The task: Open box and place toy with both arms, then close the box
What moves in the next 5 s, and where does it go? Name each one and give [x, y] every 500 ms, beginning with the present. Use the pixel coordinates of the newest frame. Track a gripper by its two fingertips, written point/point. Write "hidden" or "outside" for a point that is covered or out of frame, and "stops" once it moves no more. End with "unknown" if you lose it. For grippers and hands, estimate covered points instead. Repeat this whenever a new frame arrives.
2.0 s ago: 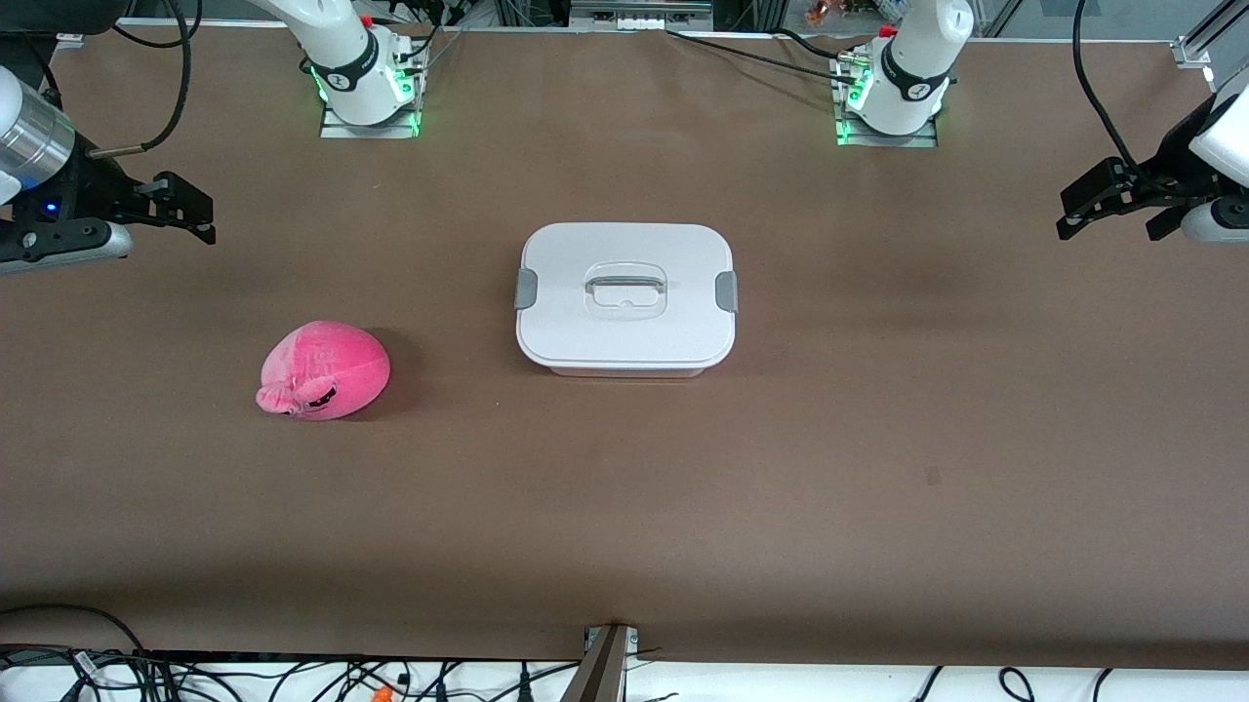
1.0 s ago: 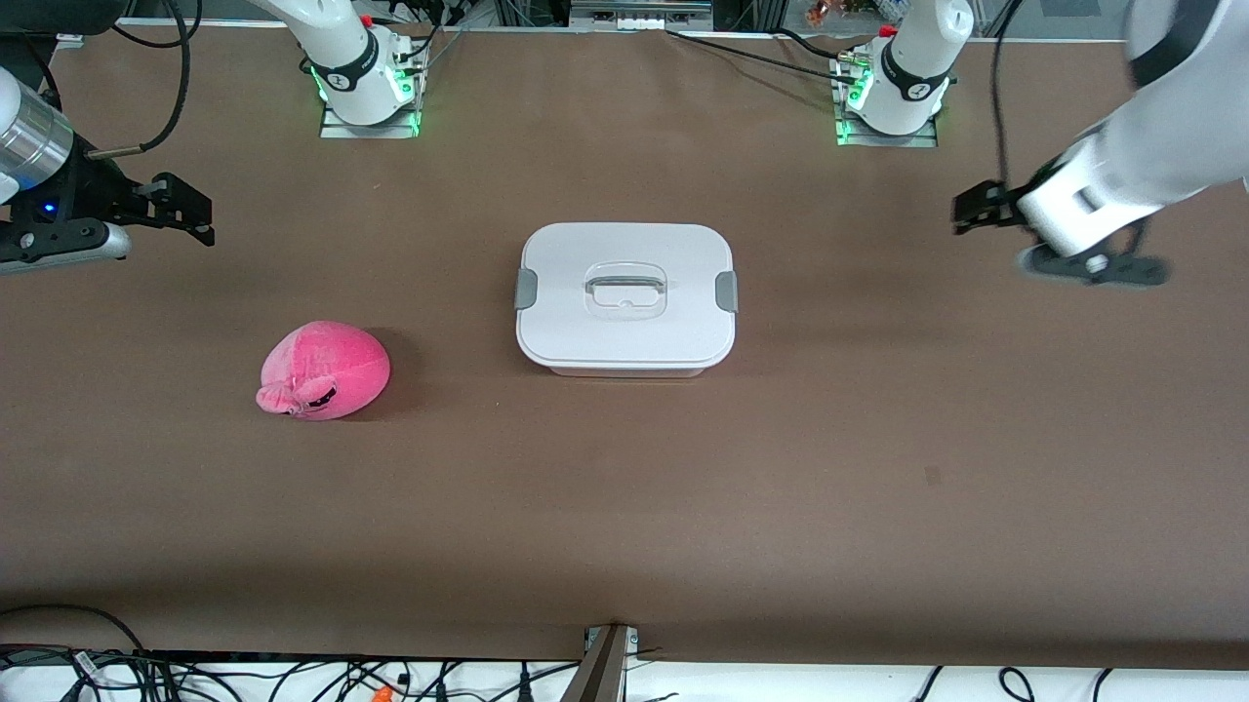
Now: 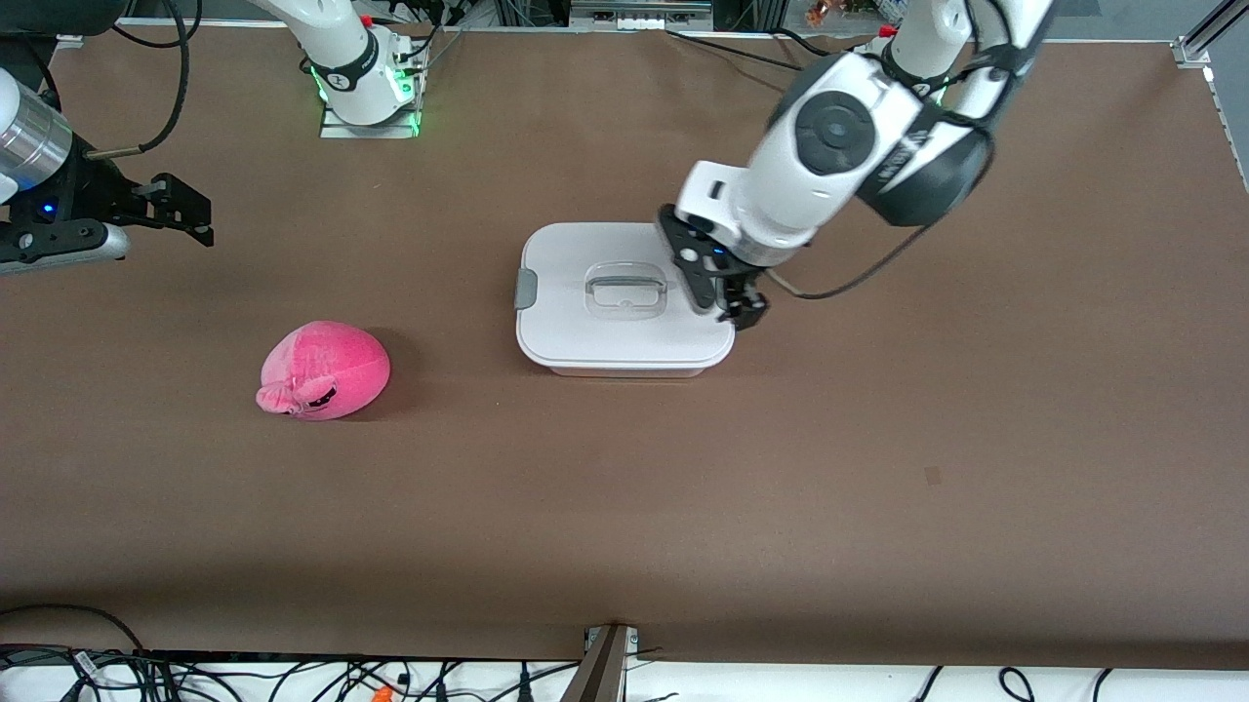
white box lid with handle: [626, 294] [626, 294] [626, 294] [628, 294] [656, 281] [772, 261] [915, 309] [1009, 346] [1039, 368] stops
robot's left gripper: [694, 260]/[721, 318] [636, 264]/[648, 316] [628, 279]/[632, 300] [628, 287]/[628, 291] [650, 262]/[651, 266] [766, 243]/[768, 248] [927, 297]/[930, 302] [1021, 353]/[1023, 357] [1051, 374]/[1052, 378] stops
robot's right gripper: [125, 252]/[206, 240] [125, 252]/[206, 240] [125, 252]/[206, 240] [126, 253]/[207, 241] [122, 257]/[203, 246] [124, 272]/[205, 262] [162, 299]/[234, 289] [222, 350]/[286, 342] [262, 363]/[320, 356] [285, 358]/[319, 353] [303, 358]/[309, 356]

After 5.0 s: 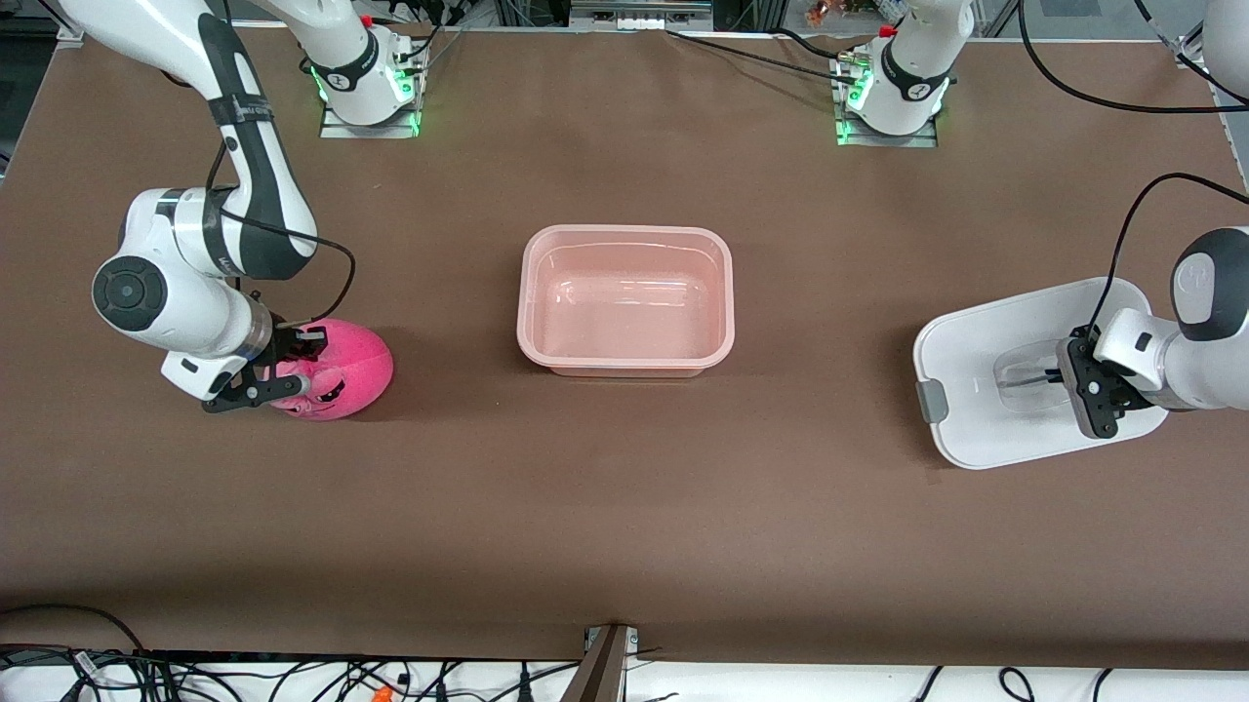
white box lid with handle: [1042, 372] [1038, 374] [1039, 374] [1040, 374] [1042, 374] [1034, 378] [1022, 382] [985, 382] [845, 360] [708, 338] [635, 315]
pink plush toy: [330, 371] [362, 352] [430, 323] [501, 314] [572, 305] [607, 305] [624, 309] [638, 312] hidden hidden hidden
robot's left gripper: [1052, 377]/[1054, 382] [1048, 379]/[1049, 383] [1051, 380]/[1053, 384] [1054, 380]/[1055, 384] [1054, 380]/[1055, 384] [1053, 380]/[1054, 384] [1048, 382]/[1049, 386] [1013, 389]/[1014, 393] [892, 378]/[892, 383] [716, 330]/[716, 335] [639, 307]/[639, 311]
robot's right gripper: [304, 357]/[310, 356] [318, 341]/[323, 339] [440, 288]/[444, 284] [575, 224]/[576, 220] [591, 263]/[592, 259] [604, 300]/[605, 294] [625, 324]/[636, 286] [537, 360]/[578, 312] [258, 301]/[339, 257] [111, 246]/[193, 218] [135, 241]/[216, 227]

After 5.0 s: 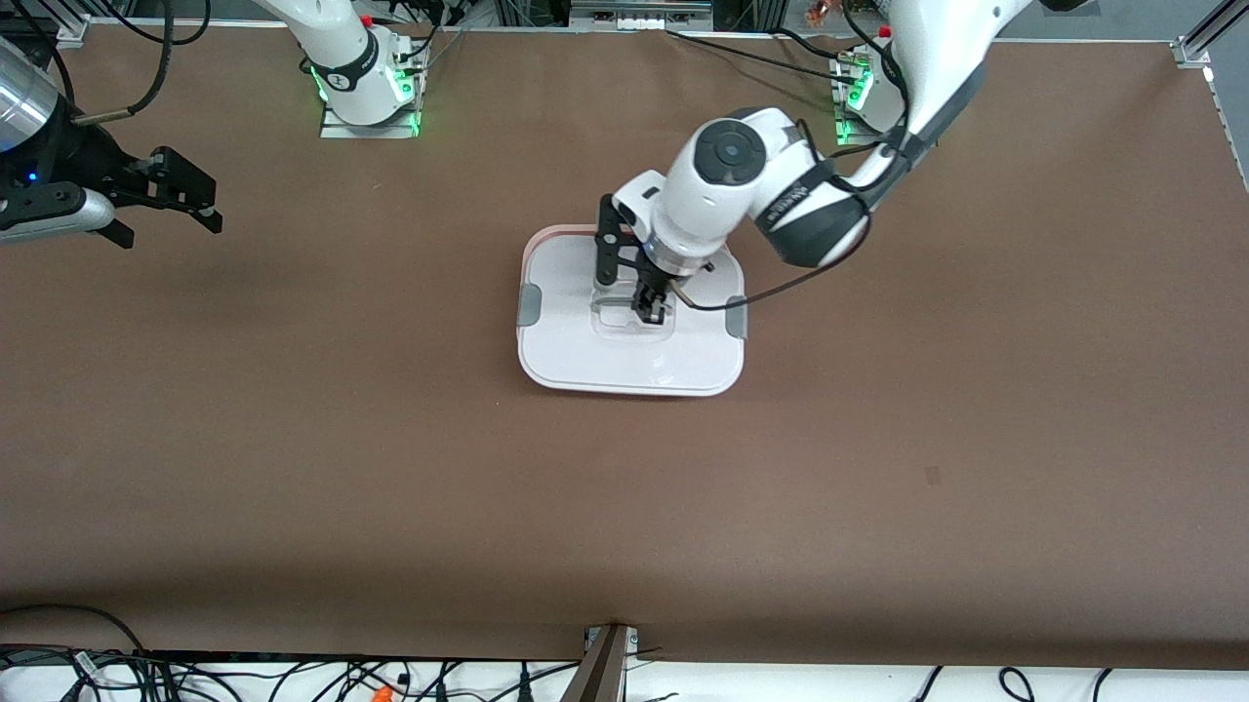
robot's left gripper: [637, 306]/[637, 310] [629, 297]/[629, 301] [628, 294]/[628, 298] [628, 293]/[628, 296] [628, 291]/[628, 295] [627, 288]/[626, 292] [628, 285]/[628, 289] [629, 284]/[628, 288] [630, 285]/[630, 289] [642, 283]/[642, 306] [705, 243]/[736, 292]

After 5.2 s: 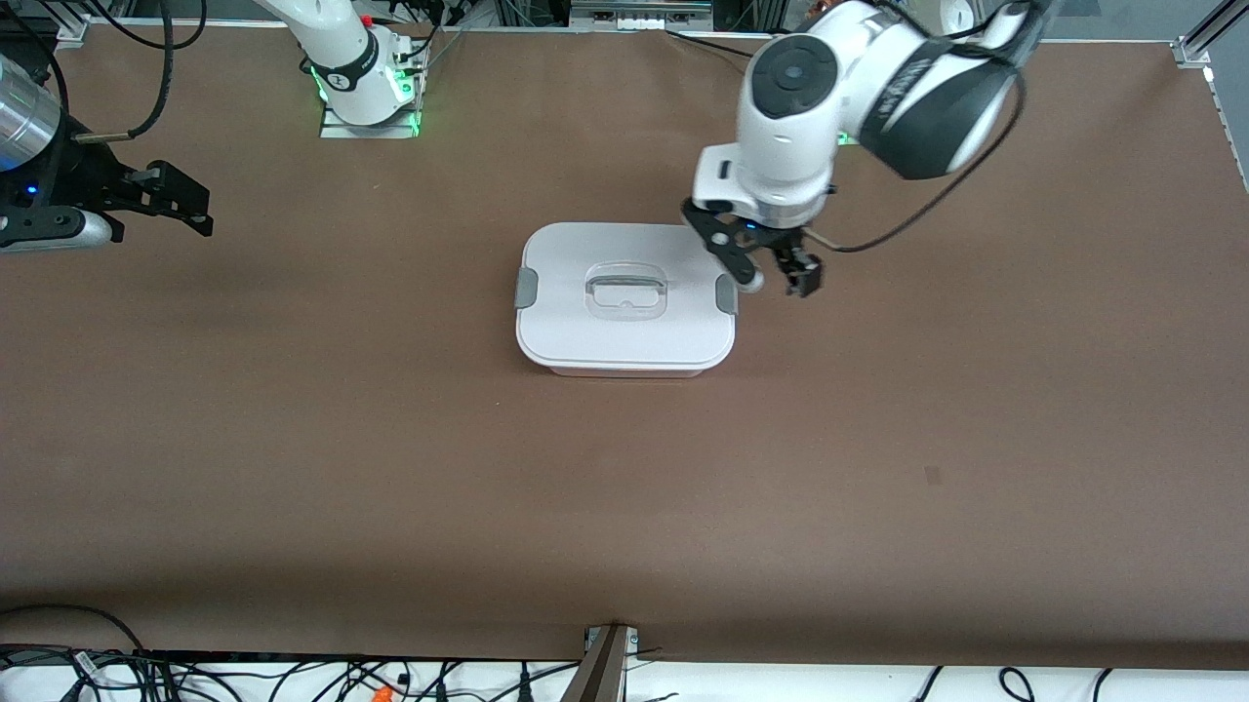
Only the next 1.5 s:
robot's left gripper: [752, 242]/[793, 290] [878, 270]/[943, 311] [978, 246]/[1067, 268] [1115, 239]/[1198, 240]

